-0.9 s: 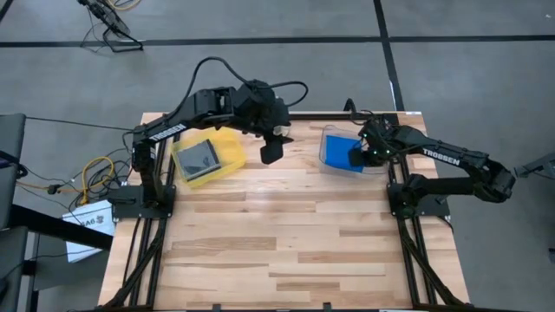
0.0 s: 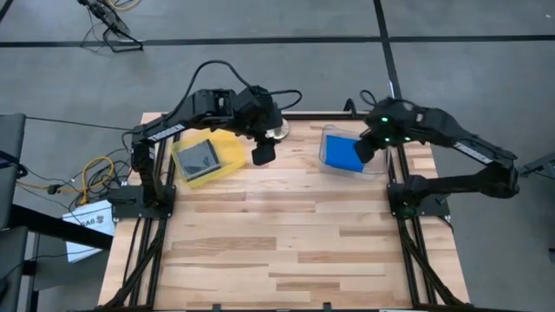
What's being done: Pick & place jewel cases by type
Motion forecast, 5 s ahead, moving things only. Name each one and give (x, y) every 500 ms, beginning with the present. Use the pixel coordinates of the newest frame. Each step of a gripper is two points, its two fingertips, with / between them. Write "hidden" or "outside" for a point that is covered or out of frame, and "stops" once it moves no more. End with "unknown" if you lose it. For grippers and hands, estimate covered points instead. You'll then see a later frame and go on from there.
robot's left gripper: (277, 128)/(279, 142) (256, 123)/(258, 139) (262, 151)/(262, 165) (219, 153)/(221, 163) (204, 156)/(204, 165) (203, 150)/(204, 158) (204, 165)/(201, 177) (206, 173)/(202, 185) (209, 179)/(204, 191) (212, 178)/(208, 191) (219, 186)/(216, 197)
robot's right gripper: (358, 144)/(358, 144) (376, 140)/(376, 140) (376, 153)/(376, 153) (379, 163)/(379, 163) (370, 165)/(370, 165) (371, 165)/(371, 165) (362, 192)/(362, 192) (354, 199)/(354, 199) stops

